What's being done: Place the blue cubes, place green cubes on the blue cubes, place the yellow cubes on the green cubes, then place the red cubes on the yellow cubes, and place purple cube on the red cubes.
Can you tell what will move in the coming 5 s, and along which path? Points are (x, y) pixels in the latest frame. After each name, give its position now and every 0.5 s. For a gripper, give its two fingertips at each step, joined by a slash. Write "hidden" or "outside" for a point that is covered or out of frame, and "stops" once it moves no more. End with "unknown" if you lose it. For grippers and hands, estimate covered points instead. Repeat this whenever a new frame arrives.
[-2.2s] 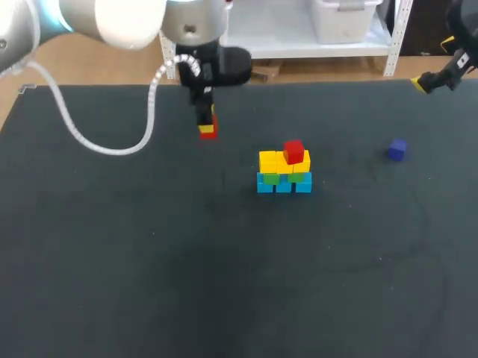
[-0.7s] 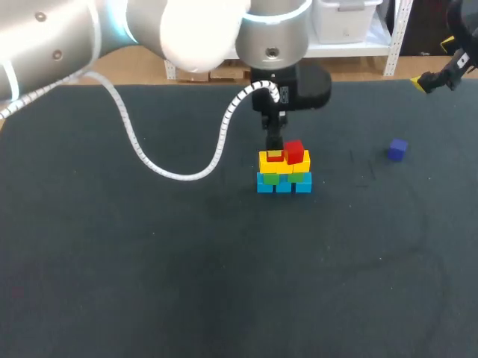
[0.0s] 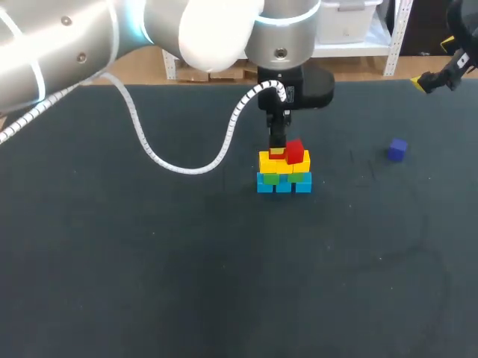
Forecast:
robot's left gripper: (276, 138)/(277, 149) (277, 138)/(278, 149) (278, 137)/(279, 149) (277, 138)/(278, 150) (278, 140)/(279, 152) (277, 139)/(278, 155) (271, 105)/(276, 140) (211, 62)/(228, 98) (150, 33)/(179, 71) (98, 32)/(134, 70) (88, 26)/(125, 64)

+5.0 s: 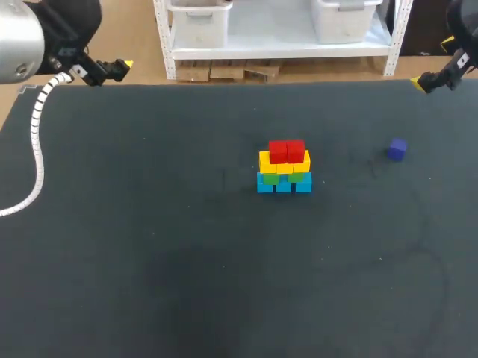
purple cube: (397, 150) (397, 150) (397, 150) (397, 150) (397, 150) (397, 150) (397, 149) (397, 148) (398, 151) (395, 122) (383, 90)
robot's right gripper: (418, 83)/(447, 49) (415, 93)/(440, 56) (408, 129)/(421, 90) (398, 146)/(406, 114) (398, 158)/(401, 132) (401, 162)/(403, 135) (401, 165)/(407, 139) (396, 161)/(406, 135) (397, 155)/(401, 142) (398, 137)/(400, 128) (388, 89)/(387, 78)

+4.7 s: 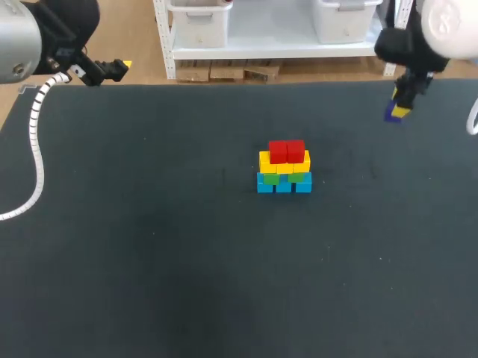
purple cube: (394, 111) (376, 76) (352, 89) (328, 104) (314, 107) (313, 110) (304, 109) (296, 115) (291, 127) (290, 136) (292, 137)
robot's right gripper: (397, 117)/(397, 107) (381, 80)/(379, 68) (358, 92)/(354, 78) (333, 114)/(330, 100) (318, 108)/(315, 95) (318, 109)/(316, 96) (311, 114)/(307, 102) (303, 113)/(299, 104) (295, 126)/(292, 117) (293, 137)/(290, 128) (294, 140)/(292, 129)

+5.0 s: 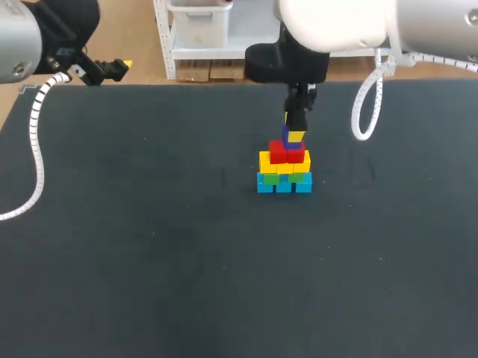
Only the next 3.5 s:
robot's right gripper: (294, 140)/(292, 129) (294, 143)/(291, 132) (291, 144)/(288, 133) (289, 141)/(287, 131) (289, 142)/(287, 132) (289, 142)/(286, 132) (290, 144)/(286, 130) (291, 142)/(284, 114)

